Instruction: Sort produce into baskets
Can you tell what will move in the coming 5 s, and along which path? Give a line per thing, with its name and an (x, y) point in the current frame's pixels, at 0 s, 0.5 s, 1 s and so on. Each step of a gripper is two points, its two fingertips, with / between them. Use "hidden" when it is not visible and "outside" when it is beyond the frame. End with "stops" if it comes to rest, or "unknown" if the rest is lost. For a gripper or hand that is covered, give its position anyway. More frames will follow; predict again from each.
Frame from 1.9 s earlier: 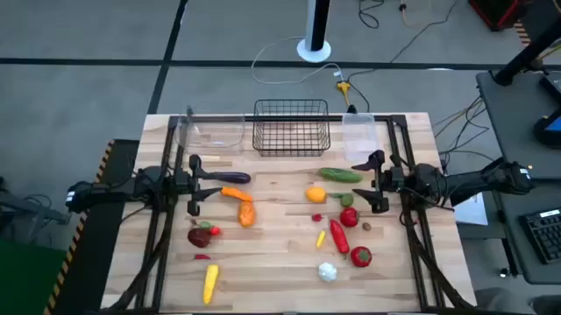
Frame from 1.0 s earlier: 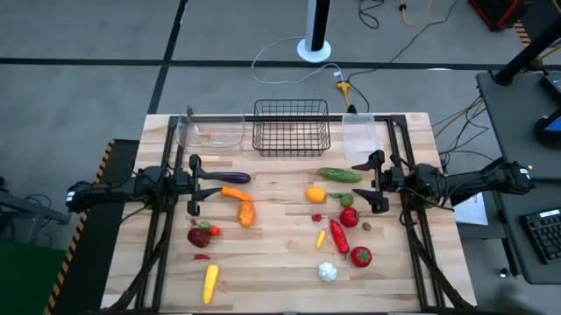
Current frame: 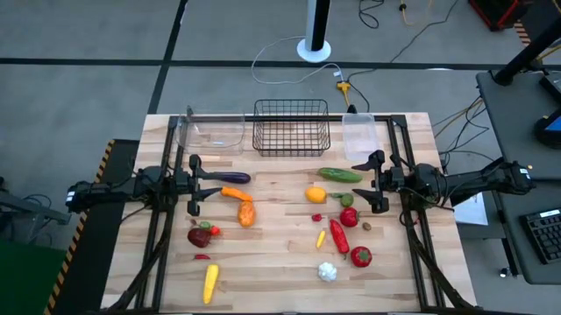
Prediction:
robot's left gripper: (223, 179)/(223, 188) (223, 179)/(223, 188) (223, 179)/(223, 188) (220, 175)/(219, 183) (204, 164)/(200, 171) (207, 169)/(203, 176) (224, 174)/(222, 181) (231, 173)/(231, 182) (238, 178)/(238, 187) (242, 169)/(242, 185) (242, 169)/(243, 185)
robot's right gripper: (351, 189)/(350, 169) (351, 189)/(350, 169) (351, 189)/(350, 169) (355, 197)/(348, 179) (347, 193)/(343, 174) (332, 199)/(329, 181) (335, 200)/(334, 181) (326, 204)/(325, 185) (318, 208)/(319, 190) (316, 205)/(319, 189) (316, 203)/(319, 187)

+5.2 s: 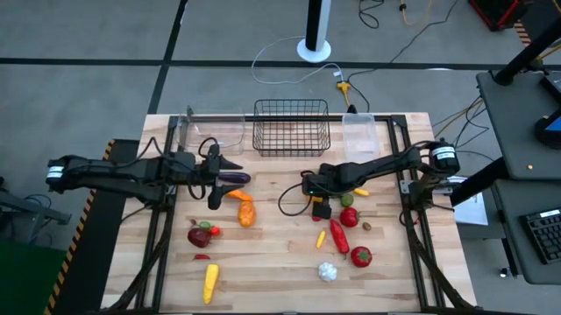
yellow lemon: (316, 194) (316, 194) (310, 192) (293, 182) (273, 163) (295, 107) (295, 102) (293, 106) (298, 112) (294, 122) (293, 127)
robot's left gripper: (243, 169)/(244, 185) (246, 170)/(247, 186) (246, 170)/(248, 186) (248, 168)/(249, 184) (246, 163)/(249, 178) (236, 157)/(239, 171) stops
robot's right gripper: (315, 204)/(318, 187) (315, 201)/(317, 190) (312, 199)/(313, 188) (291, 194)/(292, 183) (271, 165)/(274, 152) (293, 114)/(300, 105) (288, 111)/(295, 102) (302, 121)/(306, 111) (297, 131)/(299, 122) stops

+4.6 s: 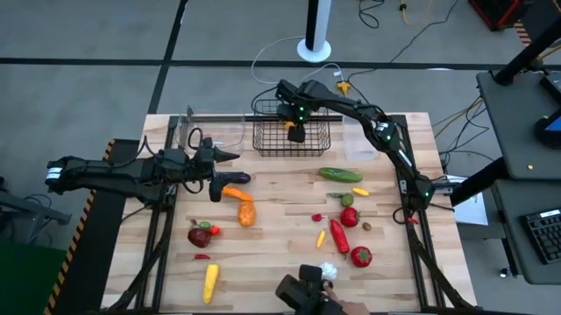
yellow lemon: (293, 123) (293, 128) (294, 133) stops
robot's left gripper: (240, 157)/(243, 172) (240, 157)/(243, 172) (239, 160)/(243, 175) (243, 178)/(244, 192) (242, 177)/(244, 192) (245, 172)/(248, 186) (244, 173)/(246, 186) (244, 172)/(246, 184) (244, 174)/(246, 182) (245, 176)/(246, 185) (248, 175)/(250, 184)
robot's right gripper: (294, 134)/(296, 124) (294, 135)/(297, 123) (292, 128)/(296, 115) (286, 145)/(287, 131) (296, 163)/(296, 147) stops

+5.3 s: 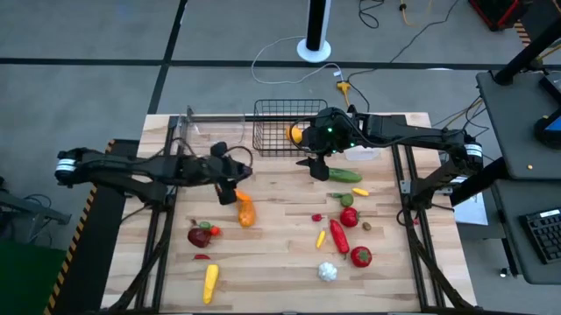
purple eggplant: (232, 170) (225, 145) (218, 126) (215, 120) (215, 124) (213, 128) (212, 131) stops
robot's left gripper: (244, 164)/(246, 174) (236, 140)/(239, 150) (229, 118)/(233, 128) (221, 118)/(225, 126) (221, 122)/(222, 130) (226, 126)/(227, 135) (226, 130)/(227, 138) (226, 130)/(227, 138) (224, 123)/(227, 133) (229, 120)/(235, 129) (235, 162)/(240, 174)

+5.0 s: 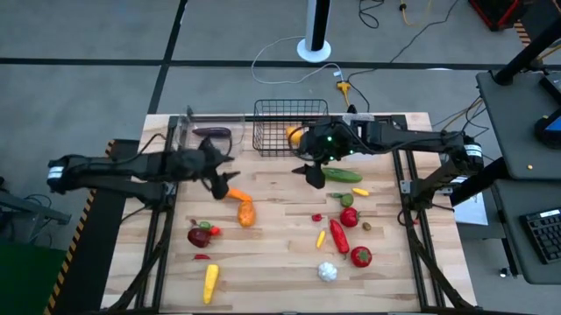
robot's left gripper: (235, 162)/(240, 174) (242, 185)/(244, 199) (243, 185)/(243, 199) (243, 180)/(244, 195) (243, 182)/(243, 197) (242, 188)/(242, 202) (243, 189)/(243, 203) (245, 189)/(244, 202) (246, 190)/(246, 203) (249, 193)/(249, 206) (250, 195)/(250, 207)
robot's right gripper: (293, 173)/(295, 158) (299, 198)/(302, 185) (315, 209)/(322, 198) (328, 219)/(338, 210) (328, 229)/(332, 215) (317, 226)/(317, 212) (315, 224)/(313, 210) (319, 224)/(317, 211) (319, 222)/(318, 215) (315, 219)/(314, 215) (305, 196)/(305, 192)

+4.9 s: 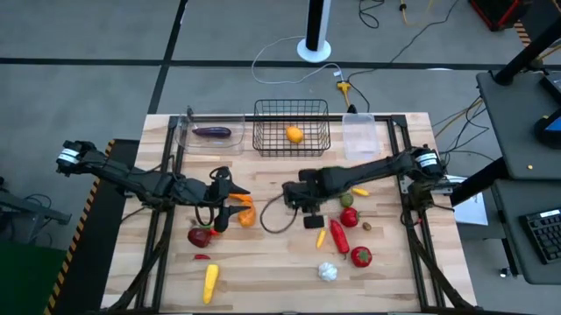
robot's right gripper: (304, 204)/(304, 199) (322, 159)/(323, 155) (323, 148)/(325, 145) (323, 148)/(325, 146) (342, 136)/(344, 133) (355, 132)/(357, 130) (356, 136)/(359, 134) (353, 136)/(360, 133) (341, 132)/(346, 128) (323, 164)/(323, 164) (308, 160)/(308, 160)

